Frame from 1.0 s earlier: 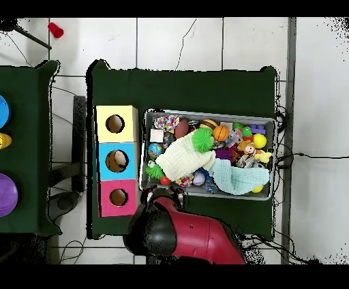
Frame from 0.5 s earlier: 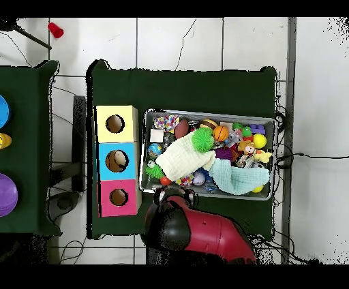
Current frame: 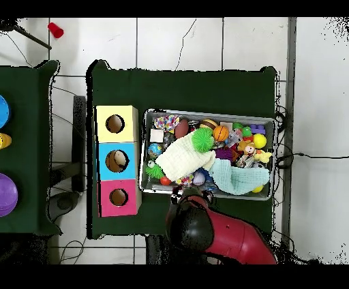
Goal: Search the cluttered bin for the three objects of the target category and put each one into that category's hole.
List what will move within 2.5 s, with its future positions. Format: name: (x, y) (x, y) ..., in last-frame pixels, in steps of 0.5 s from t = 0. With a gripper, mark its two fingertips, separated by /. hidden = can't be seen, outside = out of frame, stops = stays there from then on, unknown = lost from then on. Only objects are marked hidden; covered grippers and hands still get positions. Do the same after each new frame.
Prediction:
gripper: (187, 186)/(199, 188) (193, 182)/(205, 184) (192, 170)/(204, 171) (203, 155)/(216, 157) (220, 144)/(232, 147) (221, 144)/(233, 147)

